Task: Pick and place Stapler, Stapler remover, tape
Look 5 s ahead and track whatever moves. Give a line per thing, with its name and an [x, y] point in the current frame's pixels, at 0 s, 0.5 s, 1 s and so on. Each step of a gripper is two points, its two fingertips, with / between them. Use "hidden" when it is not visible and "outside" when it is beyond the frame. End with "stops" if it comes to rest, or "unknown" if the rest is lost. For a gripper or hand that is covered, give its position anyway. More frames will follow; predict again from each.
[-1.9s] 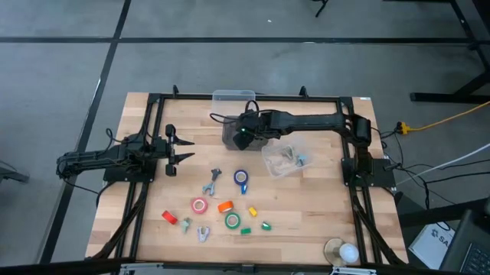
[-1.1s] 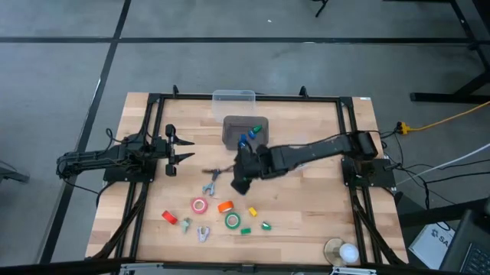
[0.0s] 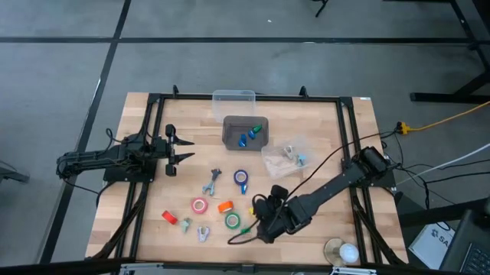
robot's right gripper: [260, 215]/[263, 204] [255, 214]/[260, 204] [253, 215]/[261, 202] [251, 218]/[260, 203] [250, 215]/[259, 202] [249, 212]/[258, 200] [252, 208]/[256, 204] [253, 208]/[255, 205] [249, 197]/[252, 195] [243, 170]/[246, 168] [239, 136]/[242, 135]

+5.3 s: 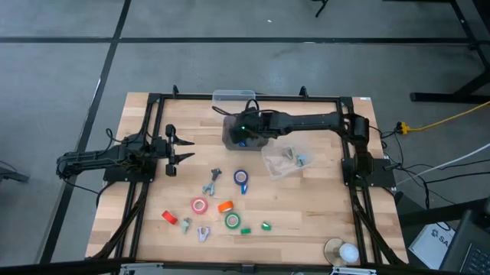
robot's right gripper: [243, 129]/[246, 127] [246, 130]/[252, 128] [242, 136]/[252, 131] [237, 158]/[246, 150] [247, 185]/[254, 174] [261, 208]/[269, 197] [267, 221]/[275, 209] [271, 230]/[275, 217] [266, 232]/[268, 219] [265, 232]/[266, 219] [263, 229]/[265, 216]

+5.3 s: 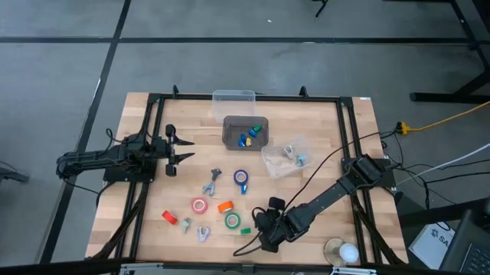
robot's right gripper: [262, 227]/[264, 219] [260, 222]/[260, 221] [262, 219]/[263, 218] [264, 218]/[265, 216] [263, 206]/[264, 205] [266, 208]/[266, 206] [304, 207]/[304, 205] [314, 204]/[313, 202] [323, 199]/[322, 197] [332, 198]/[331, 195] [332, 200]/[332, 198]

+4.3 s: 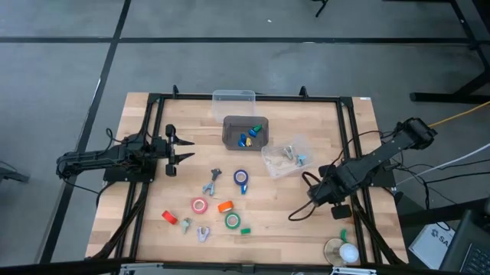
small green stapler: [344, 235] [344, 235] [344, 235] [344, 235] [344, 235] [344, 236] [342, 236] hidden hidden hidden [305, 228]
robot's right gripper: [331, 198]/[331, 196] [331, 199]/[331, 197] [334, 203]/[334, 201] [339, 207]/[338, 200] [345, 213]/[343, 203] [355, 225]/[352, 216] [355, 234]/[355, 234] [350, 235]/[350, 235] [345, 235]/[345, 235] [326, 232]/[326, 232] [304, 226]/[304, 225]

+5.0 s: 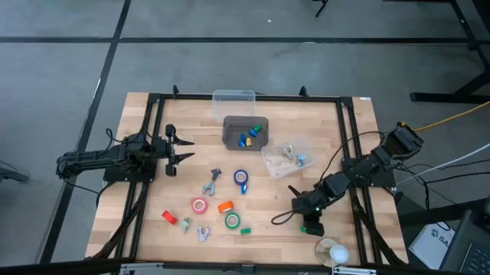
robot's right gripper: [304, 226]/[304, 225] [299, 220]/[299, 219] [305, 227]/[305, 221] [303, 235]/[304, 227] [302, 234]/[303, 227] [306, 226]/[307, 219] [311, 212]/[311, 205] [307, 209]/[308, 203] [308, 206]/[308, 205] [296, 208]/[296, 208] [272, 206]/[272, 206]

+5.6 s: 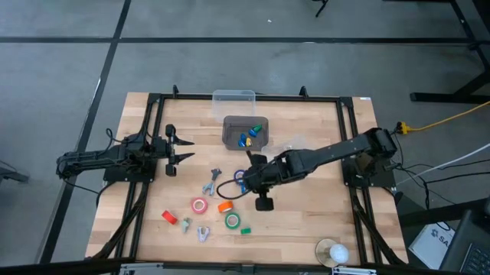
robot's right gripper: [248, 188]/[248, 188] [238, 164]/[238, 164] [238, 134]/[238, 134] [243, 130]/[243, 130] [246, 137]/[247, 134] [241, 145]/[243, 137] [234, 165]/[236, 156] [234, 177]/[234, 174] [238, 187]/[238, 187] [245, 211]/[245, 210] [254, 221]/[251, 216]

